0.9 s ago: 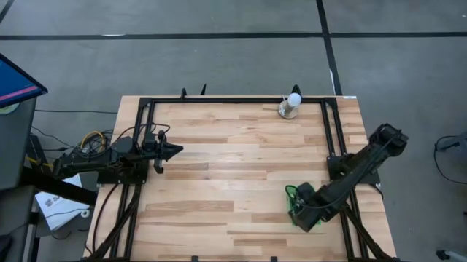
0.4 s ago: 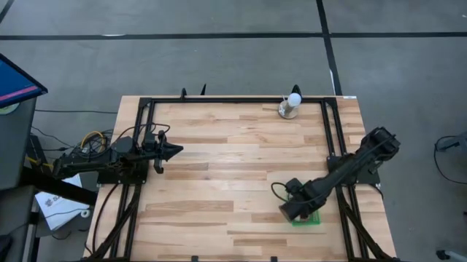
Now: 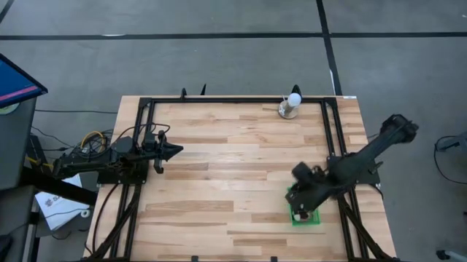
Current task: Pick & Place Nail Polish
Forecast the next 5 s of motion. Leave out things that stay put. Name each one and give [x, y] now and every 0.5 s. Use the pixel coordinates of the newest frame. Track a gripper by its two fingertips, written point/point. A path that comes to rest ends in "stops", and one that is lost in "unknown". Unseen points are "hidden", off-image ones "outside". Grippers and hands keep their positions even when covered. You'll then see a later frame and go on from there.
robot's right gripper: [290, 192]/[295, 187] [305, 146]/[305, 145] [309, 141]/[309, 141] [295, 150]/[295, 150] [294, 150]/[294, 150] [294, 154]/[294, 154] stops

